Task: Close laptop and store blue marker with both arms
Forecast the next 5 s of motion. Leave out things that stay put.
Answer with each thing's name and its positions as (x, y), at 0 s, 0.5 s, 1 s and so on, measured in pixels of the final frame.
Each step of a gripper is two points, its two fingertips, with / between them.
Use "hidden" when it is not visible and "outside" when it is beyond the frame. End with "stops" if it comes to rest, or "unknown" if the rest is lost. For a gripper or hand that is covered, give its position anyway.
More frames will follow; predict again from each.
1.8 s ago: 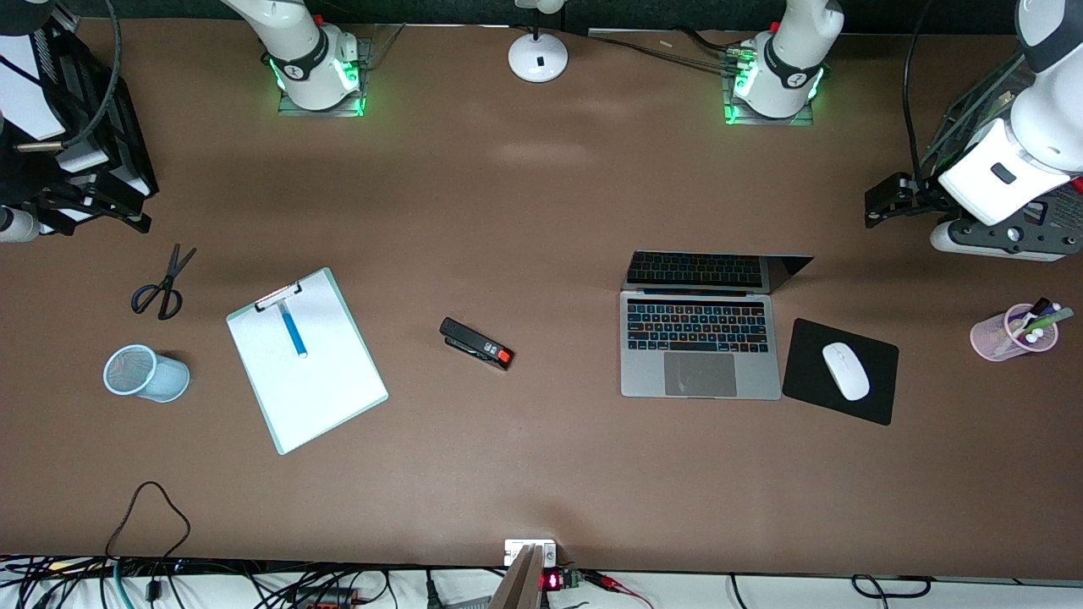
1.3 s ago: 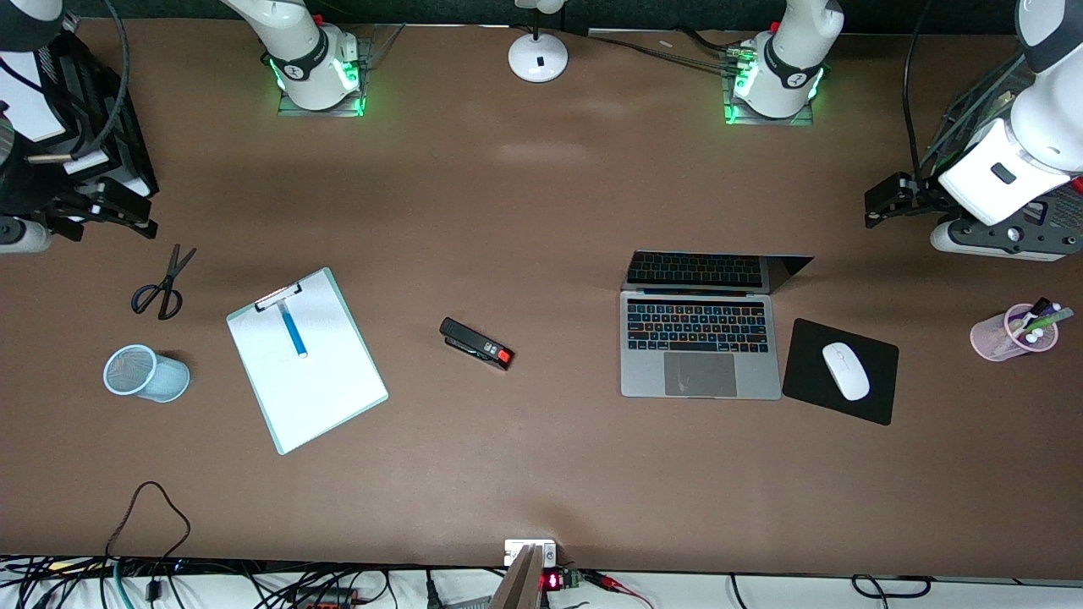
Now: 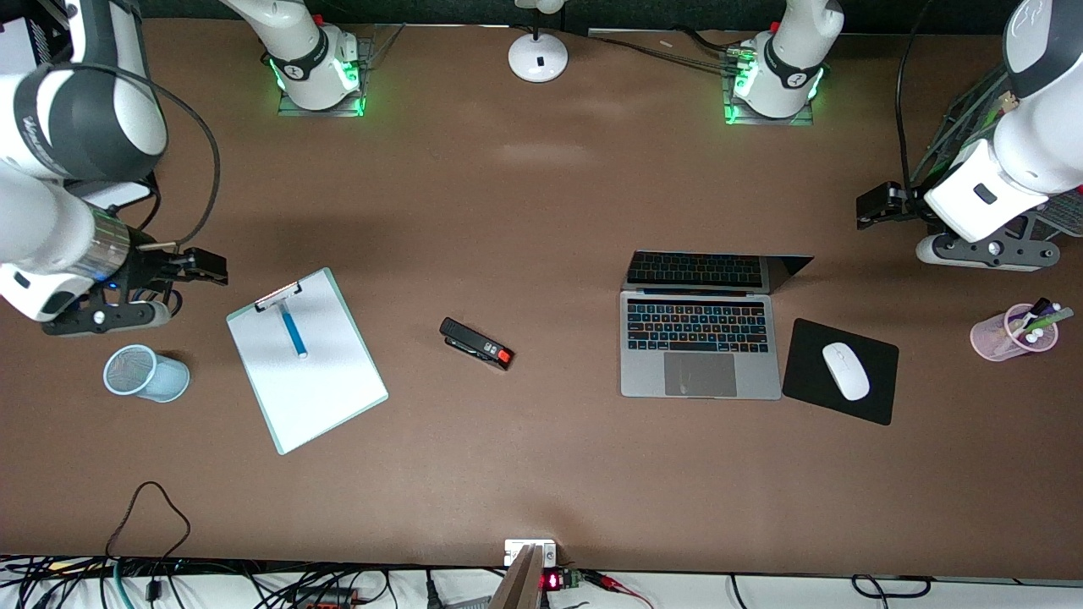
robot's left gripper: (860, 223)/(925, 229) (860, 222)/(899, 225) (873, 219)/(875, 220) (846, 201)/(848, 201) (776, 188)/(777, 189) (703, 174)/(703, 174) (695, 196)/(695, 196) (713, 222)/(713, 222) (719, 237)/(720, 237) (717, 254)/(717, 254) (725, 273)/(726, 273)
robot's right gripper: (162, 285)/(222, 278) (190, 304)/(245, 290) (235, 325)/(281, 301) (245, 336)/(282, 311) (264, 351)/(292, 328) (274, 354)/(297, 335) (283, 353)/(304, 337) (286, 354)/(303, 341) (290, 353)/(304, 342) (293, 353)/(303, 346) (291, 360)/(298, 355)

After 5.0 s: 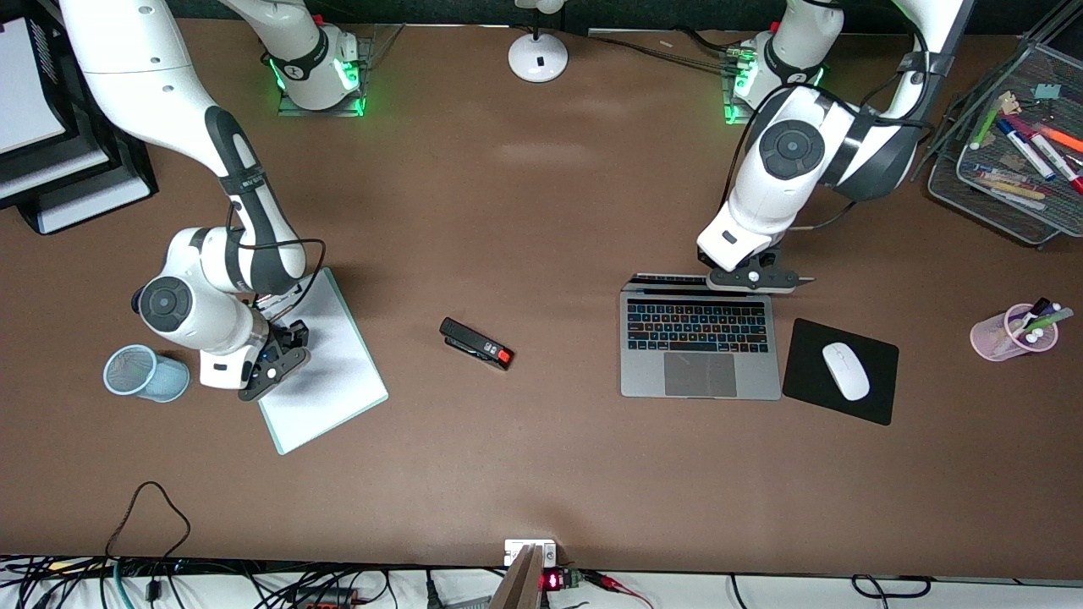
blue marker: hidden hidden (239, 359) (198, 362) (141, 363) (115, 358) (113, 360) (113, 364) (114, 367) (122, 364) (140, 379)
robot's left gripper: (725, 273)/(726, 274) (721, 302)/(722, 302) (719, 328)/(720, 328) (717, 352)/(717, 352) (716, 370)/(716, 370) (707, 372)/(708, 372) (707, 373)/(707, 373) (710, 376)/(711, 377) (739, 346)/(739, 346) (786, 284)/(792, 285) (779, 270)/(825, 278)
robot's right gripper: (291, 360)/(298, 355) (276, 368)/(284, 362) (249, 367)/(257, 361) (202, 362)/(209, 354) (146, 372)/(152, 362) (130, 366)/(135, 356) (97, 368)/(102, 358) (105, 374)/(111, 364) (117, 374)/(122, 364) (120, 372)/(126, 361) (107, 383)/(128, 344)

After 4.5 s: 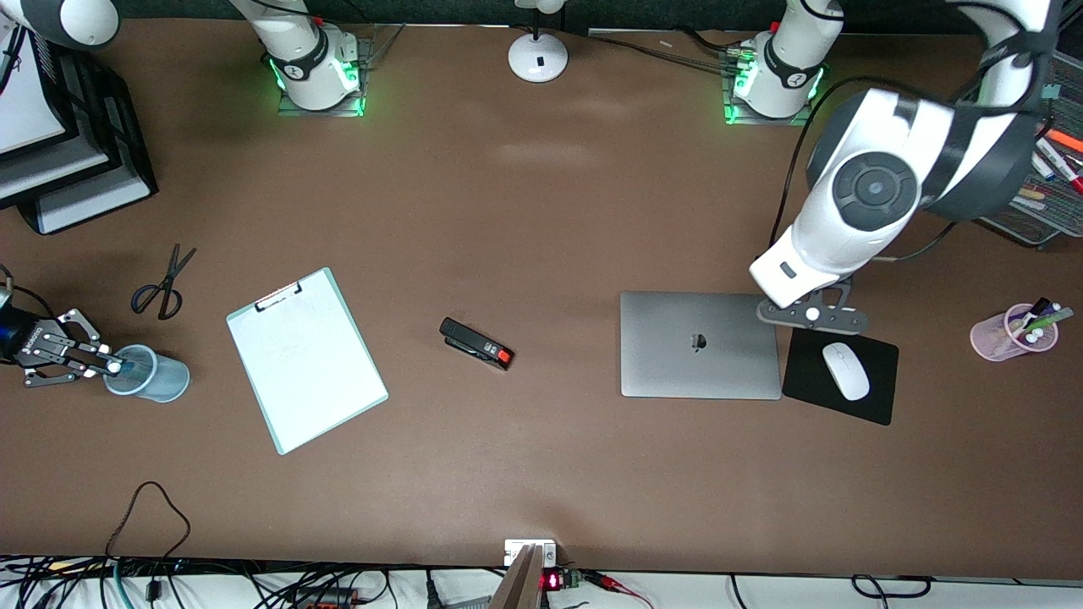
blue marker: (122, 364) (140, 378) stops
robot's left gripper: (785, 285)/(791, 286) (779, 270)/(824, 278) (811, 255)/(877, 265) (860, 236)/(931, 240) (886, 217)/(956, 223) stops
robot's right gripper: (120, 372)/(126, 362) (107, 383)/(128, 345) (97, 385)/(122, 333) (98, 371)/(128, 318) (102, 344)/(147, 296) (93, 310)/(160, 273) (89, 263)/(166, 243) (56, 233)/(137, 224) (77, 227)/(149, 225) (67, 220)/(138, 219) (67, 225)/(138, 224)

